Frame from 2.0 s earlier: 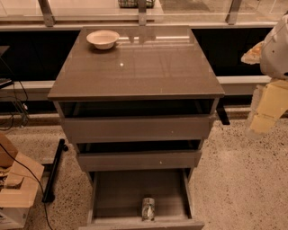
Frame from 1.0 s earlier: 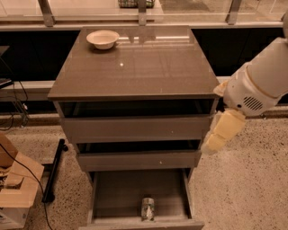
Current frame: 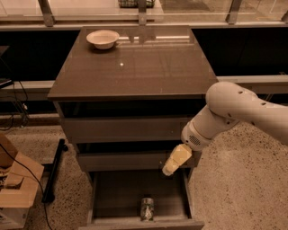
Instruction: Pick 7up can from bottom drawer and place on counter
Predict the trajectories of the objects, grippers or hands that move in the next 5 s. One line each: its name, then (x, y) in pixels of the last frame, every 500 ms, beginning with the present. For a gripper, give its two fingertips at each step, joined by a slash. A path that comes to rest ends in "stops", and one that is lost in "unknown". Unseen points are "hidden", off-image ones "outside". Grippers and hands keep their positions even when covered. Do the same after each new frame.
robot gripper: (166, 173)/(185, 137) (165, 175)/(185, 140) (158, 181)/(181, 155) (151, 188)/(177, 170) (147, 188)/(180, 177) (144, 188)/(181, 181) (138, 185)/(176, 182) (138, 184)/(174, 189) (139, 188)/(172, 198) (137, 191)/(169, 203) (135, 193)/(166, 207)

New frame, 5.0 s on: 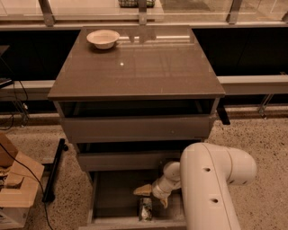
7up can: (145, 209) (145, 209) (145, 209) (146, 209) (146, 209) (150, 208) (157, 203) (162, 196) (166, 187) (187, 167) (206, 149)
robot gripper: (135, 193)/(166, 207) (133, 195)/(163, 210) (133, 199)/(163, 214) (135, 205)/(161, 217) (139, 208)/(155, 215) (143, 204)/(158, 211) (150, 199)/(164, 205) (155, 192)/(167, 196) (159, 186)/(167, 185) (181, 169)/(192, 164) (200, 153)/(213, 145)

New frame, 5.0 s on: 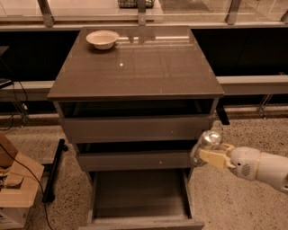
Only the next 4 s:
7up can: (206, 149) (205, 145) (201, 139) (190, 114) (178, 88) (162, 66) (148, 56) (142, 61) (135, 66)
robot gripper: (200, 153)/(213, 145) (198, 150)/(211, 141) (195, 146)/(209, 135) (183, 123)/(198, 106) (171, 100)/(185, 80) (154, 76)/(170, 57) (141, 65)/(156, 47) (134, 69)/(147, 51) (126, 73)/(138, 56)

